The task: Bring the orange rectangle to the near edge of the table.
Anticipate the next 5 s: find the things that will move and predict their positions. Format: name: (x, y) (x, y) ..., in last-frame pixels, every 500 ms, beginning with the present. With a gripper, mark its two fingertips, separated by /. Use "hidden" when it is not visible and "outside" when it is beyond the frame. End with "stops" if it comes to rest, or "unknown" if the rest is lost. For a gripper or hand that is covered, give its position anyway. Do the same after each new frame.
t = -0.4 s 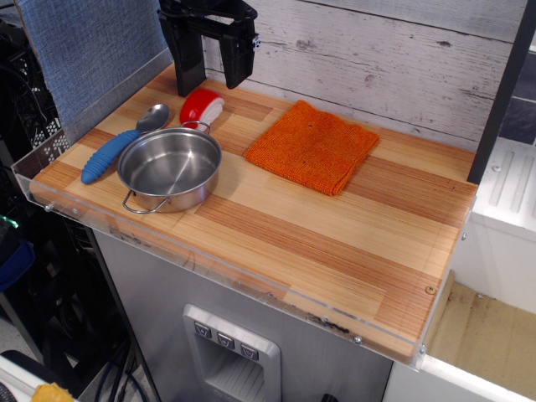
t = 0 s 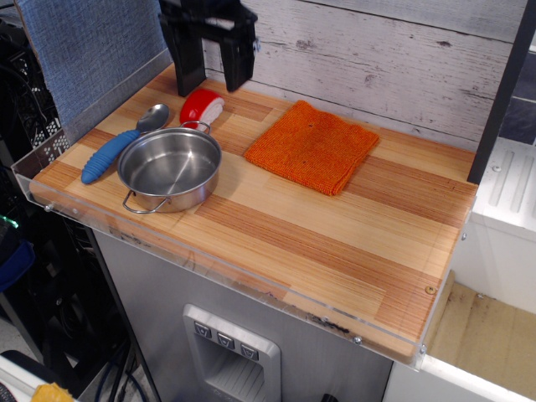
orange folded cloth: (312, 147) (312, 147) (312, 147) (312, 147) (312, 147) (322, 164) (336, 188) (339, 223) (328, 250) (320, 255) (320, 255)
black robot gripper: (188, 72)/(234, 89) (227, 94)/(272, 114) (265, 116)/(310, 139) (286, 132)/(329, 155) (295, 145)/(336, 165) (304, 160)/(345, 184) (318, 181)/(358, 210) (321, 214)/(360, 249) (309, 241)/(346, 282) (303, 223)/(346, 264) (312, 131)/(358, 167)

